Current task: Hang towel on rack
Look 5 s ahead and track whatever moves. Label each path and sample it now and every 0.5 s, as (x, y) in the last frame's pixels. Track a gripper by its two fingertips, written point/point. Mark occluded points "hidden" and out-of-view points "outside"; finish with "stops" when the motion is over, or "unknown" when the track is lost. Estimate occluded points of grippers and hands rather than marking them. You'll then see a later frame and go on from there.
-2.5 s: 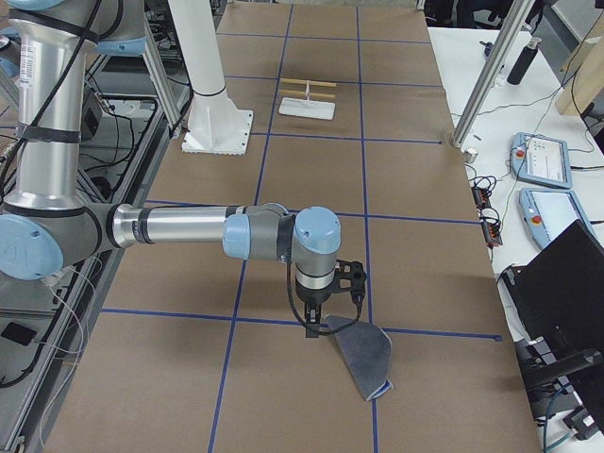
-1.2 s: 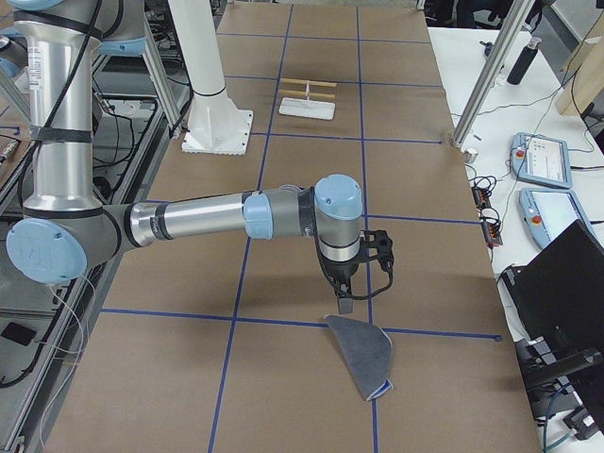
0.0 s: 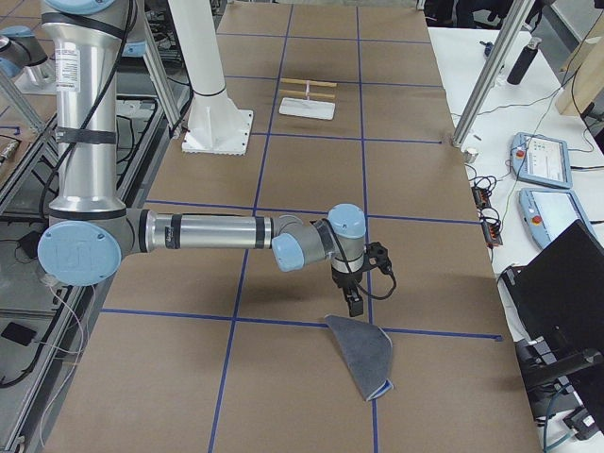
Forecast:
grey towel with blue trim: (364, 354) (364, 354) (364, 354) (366, 355) (369, 356) (372, 341) (375, 286) (379, 232) (373, 182) (365, 132) (355, 117)
robot's left gripper: outside outside outside outside outside outside outside outside (381, 24)/(386, 25) (368, 54)/(374, 52) (360, 68)/(365, 64)
robot's right gripper: (342, 288)/(354, 314) (339, 306)/(352, 330) (339, 315)/(349, 332) (338, 324)/(345, 336) (342, 331)/(343, 331) (355, 321)/(355, 322) (379, 275)/(379, 275) (385, 212)/(385, 213) (384, 147)/(384, 147) (371, 109)/(371, 109) (351, 89)/(351, 90)

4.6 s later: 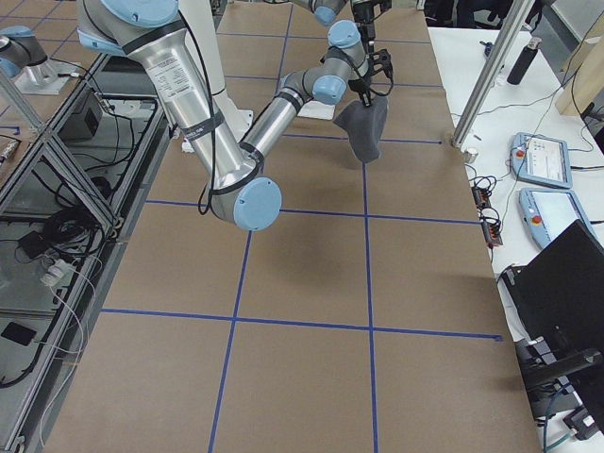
grey towel with blue trim: (364, 126) (353, 115) (342, 105) (339, 101) (342, 102) (345, 103) (346, 104) (345, 104) (345, 105) stops
robot's left gripper: (366, 57)/(372, 55) (359, 69)/(364, 65) (359, 73)/(364, 70) (358, 75)/(361, 71) (357, 75)/(361, 71) (357, 75)/(360, 72) (356, 75)/(358, 72) stops
robot's right gripper: (369, 106)/(369, 106) (349, 87)/(349, 87) (341, 80)/(341, 81) (341, 82)/(341, 82) (346, 84)/(347, 84) (349, 84)/(349, 84) (352, 84)/(352, 85) (351, 84)/(351, 84) (348, 84)/(348, 84) (345, 86)/(345, 87) (347, 86)/(348, 90)

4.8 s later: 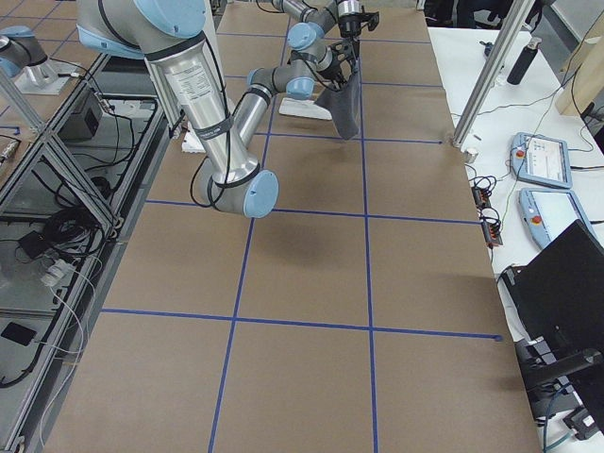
grey towel with blue trim: (343, 103) (337, 100) (331, 97) (326, 94) (324, 92) (324, 89) (325, 91) (325, 95) stops
robot's left gripper: (355, 75)/(355, 75) (351, 71)/(351, 71) (338, 68)/(338, 68) (325, 64)/(325, 64) (318, 58)/(318, 58) (321, 53)/(321, 53) (324, 58)/(324, 58) (329, 62)/(329, 62) (343, 54)/(340, 56) (361, 28)/(356, 35) outside/(360, 1)
robot's right gripper: (346, 86)/(346, 87) (355, 92)/(356, 109) (371, 123)/(375, 143) (381, 158)/(390, 178) (388, 192)/(401, 213) (390, 215)/(403, 239) (384, 229)/(397, 255) (382, 235)/(395, 261) (374, 250)/(384, 278) (346, 284)/(351, 315) (336, 299)/(339, 332)

